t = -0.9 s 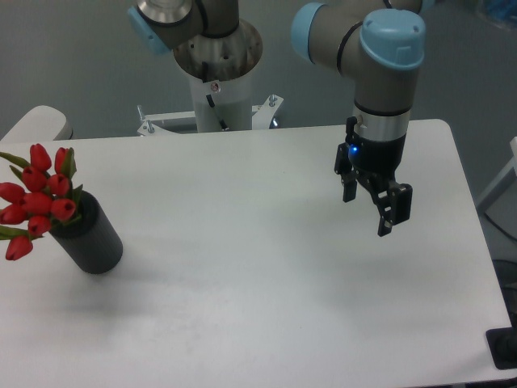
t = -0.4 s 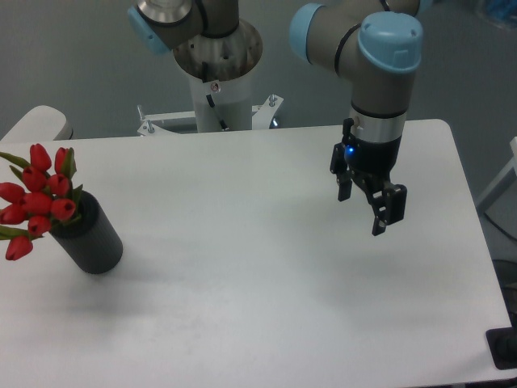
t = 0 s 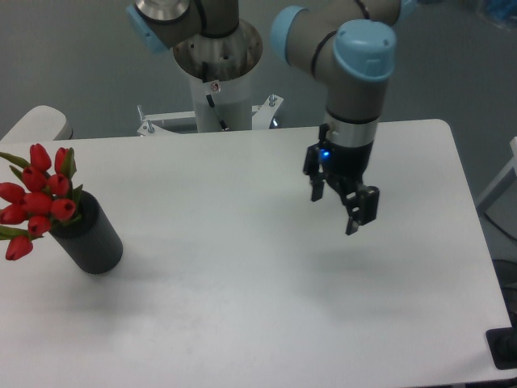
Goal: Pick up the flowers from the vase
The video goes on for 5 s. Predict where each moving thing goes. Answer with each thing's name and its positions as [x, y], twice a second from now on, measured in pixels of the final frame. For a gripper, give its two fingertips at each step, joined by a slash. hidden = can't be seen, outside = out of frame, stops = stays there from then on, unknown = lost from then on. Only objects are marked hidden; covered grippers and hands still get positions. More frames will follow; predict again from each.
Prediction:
gripper: [355, 228]/[322, 198] [302, 231]/[270, 201] [232, 221]/[197, 189] [168, 206]/[134, 168] [124, 205]/[97, 164] [117, 207]/[90, 165] [99, 216]/[76, 173] [81, 220]/[60, 176] [68, 220]/[51, 180] [58, 216]/[50, 195] [56, 212]/[52, 201]

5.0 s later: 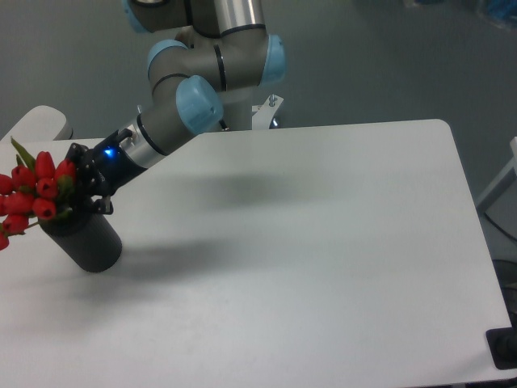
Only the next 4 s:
red tulip bouquet: [32, 202] [31, 200] [26, 186] [21, 164] [19, 135] [31, 119] [97, 139] [209, 187] [271, 214]
gripper: [56, 212]/[52, 201] [54, 210]/[51, 202] [43, 199]/[40, 192] [35, 183]/[31, 176] [25, 156]/[20, 148] [8, 128]/[2, 120] [114, 158]/[107, 150] [240, 219]/[232, 212] [295, 235]/[288, 229]

